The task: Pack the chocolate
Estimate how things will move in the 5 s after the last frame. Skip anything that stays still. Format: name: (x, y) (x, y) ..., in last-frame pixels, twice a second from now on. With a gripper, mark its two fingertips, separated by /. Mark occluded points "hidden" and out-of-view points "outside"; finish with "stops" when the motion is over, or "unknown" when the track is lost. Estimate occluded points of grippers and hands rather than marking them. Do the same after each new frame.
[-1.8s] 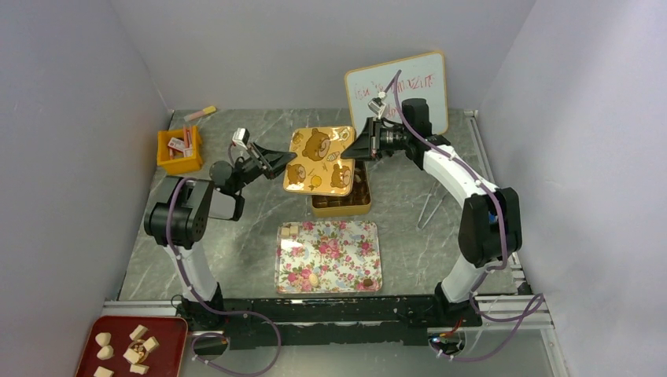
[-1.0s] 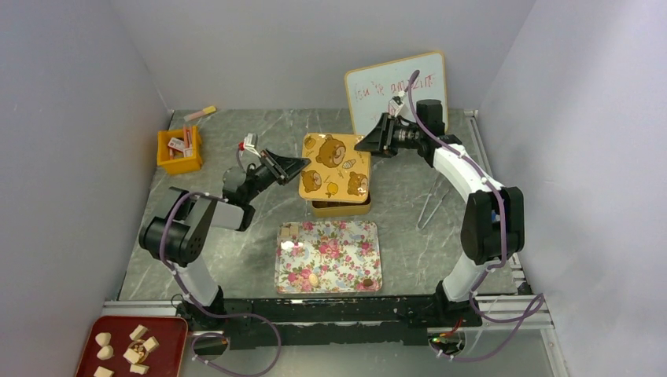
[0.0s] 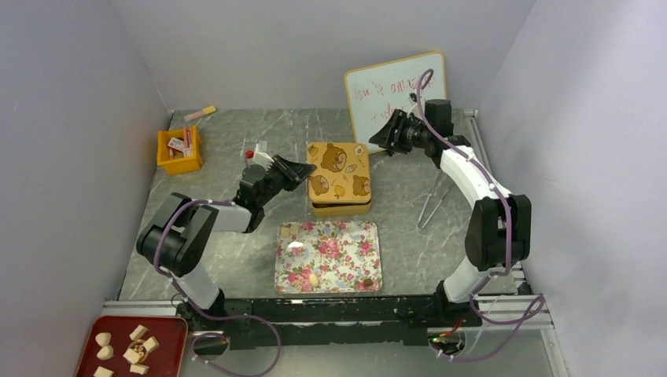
robot's left gripper: (315, 167)/(315, 167) (322, 167)/(323, 166) (322, 170)/(322, 169) (321, 172)/(322, 171) (322, 172)/(323, 171) (318, 170)/(319, 169) (317, 169)/(318, 168) (313, 170)/(317, 165) (306, 171)/(310, 166) (296, 169)/(300, 163) (299, 177)/(303, 171)
robot's right gripper: (371, 140)/(380, 144) (382, 147)/(390, 149) (392, 155)/(396, 156) (385, 165)/(389, 165) (381, 170)/(384, 171) (375, 174)/(379, 174) (372, 178)/(375, 178) (368, 175)/(371, 175) (364, 173)/(366, 173) stops

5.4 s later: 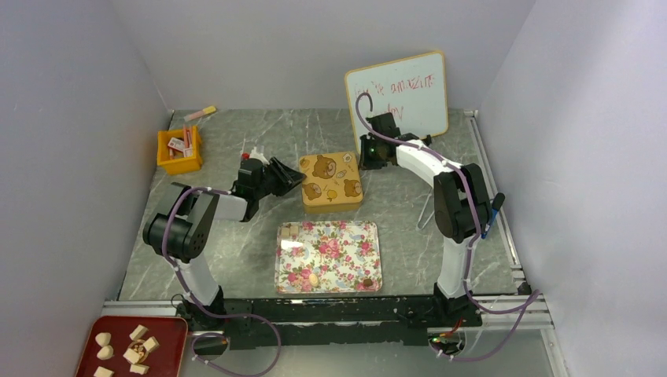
robot's left gripper: (300, 181)/(305, 176) (301, 184)/(307, 178) (302, 181)/(307, 177) (301, 180)/(307, 175) (303, 177)/(308, 172) (302, 174)/(308, 169) (302, 166)/(307, 160) (302, 165)/(307, 160) (301, 166)/(306, 161) (297, 168)/(306, 160) (295, 171)/(305, 163)

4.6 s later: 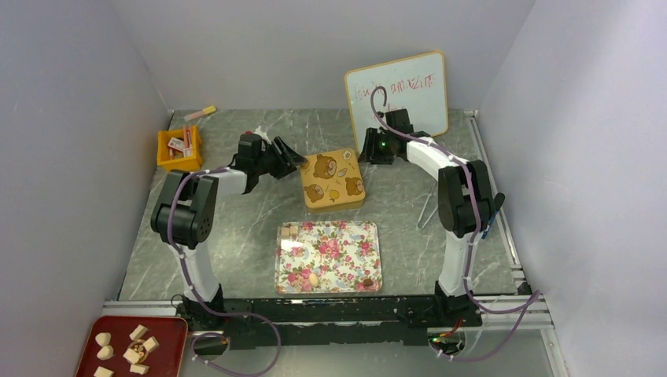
robot's left gripper: (297, 168)/(306, 160) (295, 172)/(305, 163) (305, 188)/(315, 180) (306, 189)/(317, 182) (300, 184)/(311, 177) (298, 189)/(310, 181) (299, 192)/(311, 185) (301, 191)/(311, 185) (305, 193)/(312, 188) stops
robot's right gripper: (360, 160)/(371, 162) (362, 162)/(374, 164) (358, 162)/(370, 164) (353, 163)/(368, 166) (349, 158)/(366, 163) (346, 157)/(362, 162) (341, 155)/(356, 160) stops

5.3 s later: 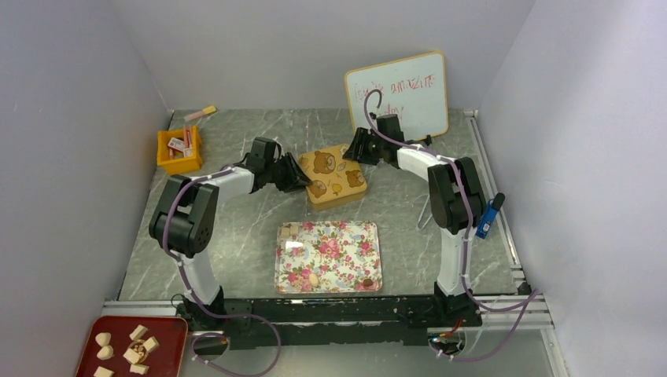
yellow bear-print tin lid: (332, 174) (328, 177) (324, 179) (320, 180) (319, 180) (319, 179) (319, 179) stops
yellow chocolate tin base: (332, 179) (328, 182) (324, 184) (320, 185) (319, 185) (319, 185) (319, 184) (319, 183) stops
robot's left gripper: (305, 187)/(311, 183) (300, 185)/(305, 181) (295, 183)/(301, 179) (292, 181)/(300, 175) (291, 180)/(300, 174) (288, 180)/(300, 172) (288, 178)/(300, 170) (290, 176)/(302, 168) (289, 176)/(302, 168) (286, 168)/(301, 160) (268, 139)/(285, 131)
robot's right gripper: (344, 161)/(354, 163) (344, 169)/(353, 171) (342, 175)/(351, 177) (340, 176)/(349, 178) (340, 175)/(349, 177) (341, 174)/(350, 176) (341, 173)/(350, 175) (340, 170)/(349, 172) (339, 169)/(353, 171) (342, 166)/(357, 168) (350, 145)/(367, 146)

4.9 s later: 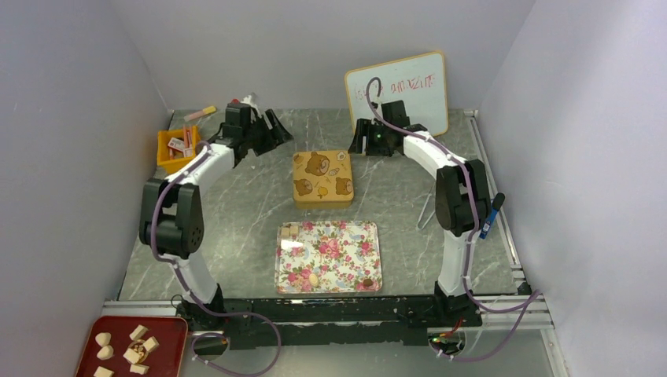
robot's left gripper: (276, 146)/(292, 138) (255, 149)/(273, 142) (259, 170)/(278, 167) (284, 181)/(301, 180) (287, 187)/(304, 187) (289, 188)/(304, 187) (291, 190)/(305, 190) (294, 192)/(305, 191) (294, 192)/(305, 191) (293, 189)/(305, 188) (290, 187)/(303, 186)
robot's right gripper: (349, 152)/(365, 154) (360, 148)/(378, 148) (368, 170)/(387, 170) (353, 175)/(371, 175) (344, 181)/(361, 181) (338, 186)/(355, 185) (336, 190)/(352, 190) (334, 190)/(349, 190) (331, 187)/(349, 187) (328, 176)/(350, 175) (328, 160)/(350, 160)

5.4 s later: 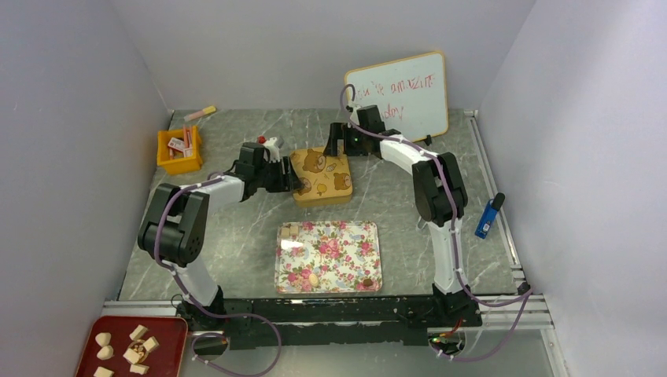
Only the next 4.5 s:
robot's left gripper: (291, 186)/(303, 186) (290, 185)/(302, 184) (289, 182)/(301, 181) (290, 168)/(303, 165) stops

